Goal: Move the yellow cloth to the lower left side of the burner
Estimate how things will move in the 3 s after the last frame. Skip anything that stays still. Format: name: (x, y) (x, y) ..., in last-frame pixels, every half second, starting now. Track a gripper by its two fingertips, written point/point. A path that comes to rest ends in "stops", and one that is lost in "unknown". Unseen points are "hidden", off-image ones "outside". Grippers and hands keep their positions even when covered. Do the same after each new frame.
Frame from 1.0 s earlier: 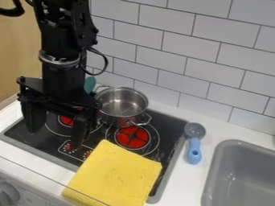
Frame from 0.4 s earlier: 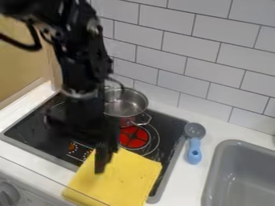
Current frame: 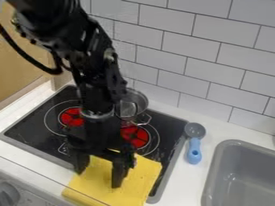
yellow cloth: (115, 178) (114, 178) (109, 169) (98, 152) (47, 132) (16, 126) (7, 132)
black robot gripper: (79, 173)/(116, 188) (82, 175)/(117, 190) (78, 163)/(110, 178) (68, 143)/(99, 157) (22, 123)/(48, 137) (0, 118)/(15, 131) (0, 120)/(7, 134)

